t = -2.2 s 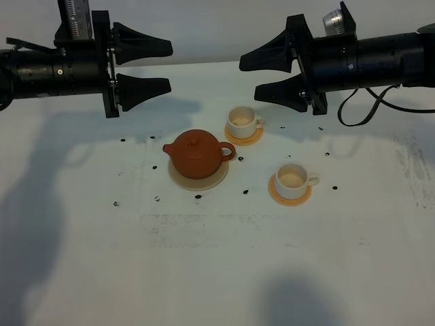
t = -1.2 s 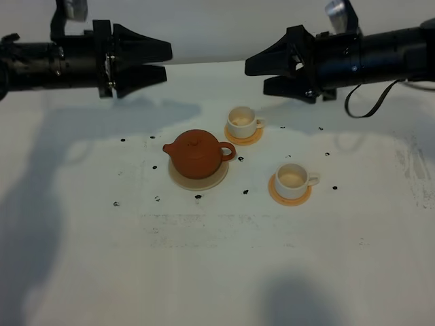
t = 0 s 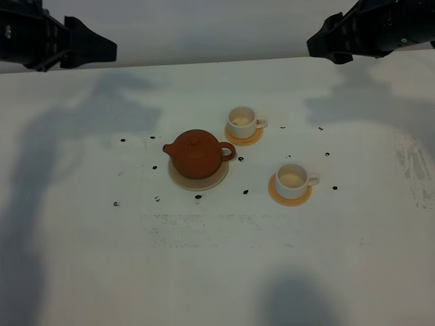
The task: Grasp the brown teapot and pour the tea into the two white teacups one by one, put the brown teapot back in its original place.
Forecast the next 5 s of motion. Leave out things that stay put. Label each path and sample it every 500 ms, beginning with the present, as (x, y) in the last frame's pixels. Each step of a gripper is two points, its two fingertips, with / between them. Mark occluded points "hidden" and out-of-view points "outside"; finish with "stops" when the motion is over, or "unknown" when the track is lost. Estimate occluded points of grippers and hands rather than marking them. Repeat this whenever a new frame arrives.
left gripper: (116, 52)/(113, 54) (91, 54)/(87, 57) (88, 70)/(84, 72) (132, 93)/(120, 101) (139, 97)/(130, 106) (162, 101)/(151, 100) (203, 103)/(185, 100) (220, 108)/(198, 107) (220, 110)/(198, 108) (225, 113)/(202, 112) (233, 117)/(209, 116)
right gripper: (308, 47)/(316, 50) (333, 17)/(340, 30) (385, 35)/(400, 61) outside outside outside outside outside outside outside outside

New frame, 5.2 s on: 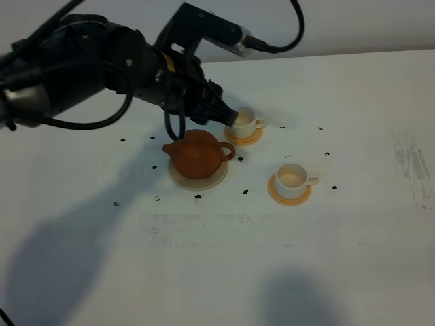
left gripper: (235, 119)/(211, 117) (248, 133)/(224, 132) (258, 135)/(233, 136) (266, 142)/(242, 143) (269, 147)/(245, 148) (269, 149)/(245, 151) (270, 153)/(245, 155) (269, 158)/(245, 161) (268, 161)/(245, 164) (266, 162)/(244, 166) (263, 162)/(242, 168)

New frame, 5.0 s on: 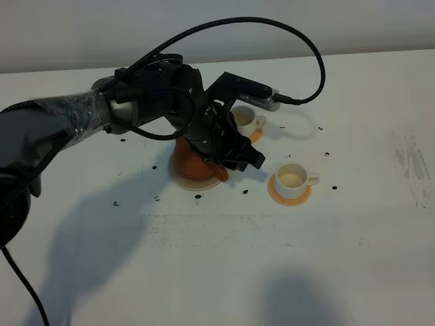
left gripper: (262, 162)/(242, 168) (257, 162)/(238, 170) (257, 156)/(239, 162) (263, 161)/(245, 166) (269, 166)/(251, 170) (262, 176)/(243, 183) (256, 179)/(238, 187) (251, 183)/(232, 193) (241, 187)/(221, 198) (231, 190)/(211, 200) (223, 192)/(204, 201)

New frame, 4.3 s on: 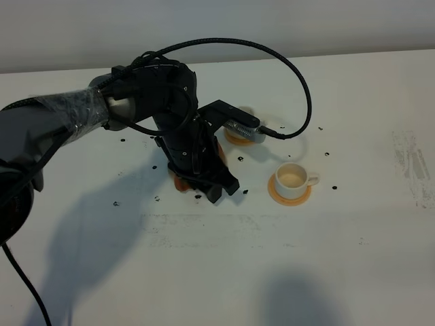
left gripper: (235, 190)/(214, 200) (225, 192)/(205, 201) (223, 192)/(205, 200) (215, 183)/(195, 191) (203, 171)/(177, 180) (198, 172)/(170, 185) (193, 164)/(166, 175) (184, 165)/(160, 176) (179, 165)/(157, 175) (182, 172)/(163, 179) (182, 179)/(166, 184)

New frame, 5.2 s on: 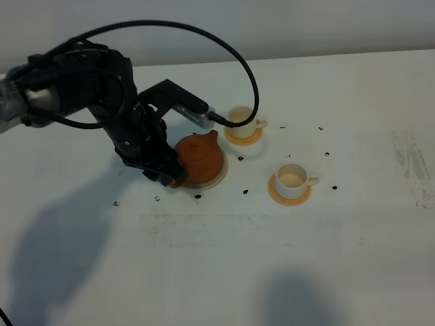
brown teapot: (197, 158) (197, 158) (197, 158) (197, 158) (198, 158) (198, 158) (199, 157) (200, 156) (204, 154) (208, 151) (211, 145)
left gripper: (182, 179)/(166, 183) (188, 177)/(170, 181) (194, 176)/(173, 178) (194, 177)/(173, 178) (196, 180)/(174, 180) (196, 183)/(175, 181) (192, 181)/(174, 176) (190, 181)/(174, 173) (192, 179)/(177, 168) (195, 176)/(181, 163) (197, 167)/(184, 154)

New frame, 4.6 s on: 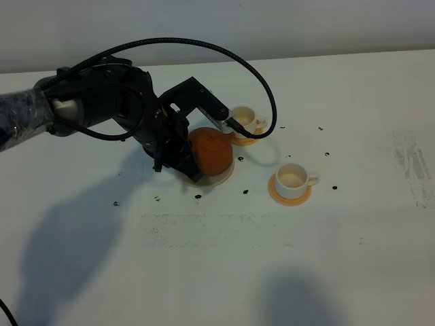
brown teapot: (209, 151) (212, 142) (215, 134) (221, 126) (230, 128) (241, 135) (248, 143) (254, 150) (255, 151) (256, 152) (257, 147)
left gripper: (196, 175)/(182, 162) (197, 164)/(185, 151) (199, 153)/(188, 141) (201, 142)/(193, 131) (205, 135)/(201, 127) (214, 137)/(212, 131) (221, 142)/(220, 135) (226, 145)/(227, 138) (227, 144)/(228, 137) (227, 143)/(229, 137) (230, 137)/(233, 130)

